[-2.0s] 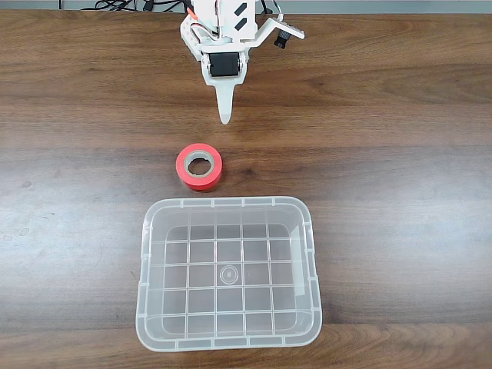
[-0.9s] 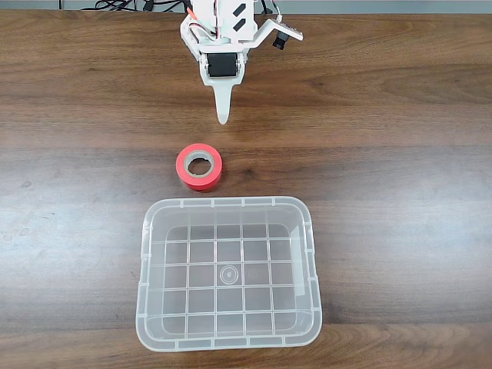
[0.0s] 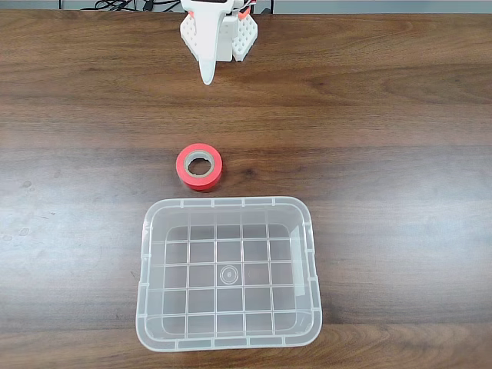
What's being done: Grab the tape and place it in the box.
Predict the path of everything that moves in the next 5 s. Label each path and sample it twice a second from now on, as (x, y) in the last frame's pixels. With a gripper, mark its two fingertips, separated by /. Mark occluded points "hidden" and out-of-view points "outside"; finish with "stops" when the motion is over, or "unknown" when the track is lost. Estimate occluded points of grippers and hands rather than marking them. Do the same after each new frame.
red tape roll: (199, 167) (199, 167) (199, 167) (199, 167) (199, 167) (199, 167) (199, 167) (200, 161) (193, 149) (189, 138) (187, 127)
gripper: (206, 88)/(206, 88) (188, 112)/(188, 112) (186, 141)/(186, 141) (188, 143)/(188, 143) (189, 142)/(188, 157) (196, 146)/(197, 161) (200, 146)/(201, 161) (199, 145)/(200, 150) (195, 138)/(195, 143) (187, 118)/(187, 123) (189, 117)/(188, 122)

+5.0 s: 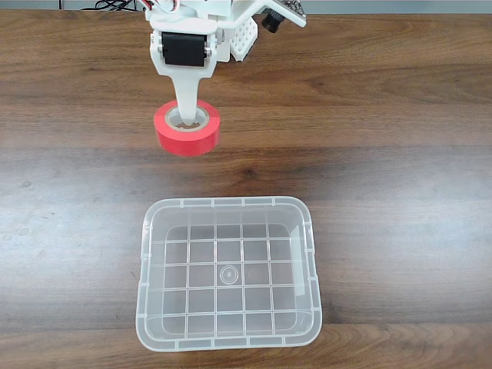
red tape roll: (187, 127) (211, 204) (230, 268) (231, 282) stops
gripper: (189, 117)/(188, 122) (221, 197)/(222, 203) (229, 245)/(229, 252) (229, 245)/(230, 265) (224, 236)/(224, 251) (216, 181)/(216, 181) (213, 69)/(213, 69) (228, 110)/(228, 110) (229, 125)/(229, 125) stops

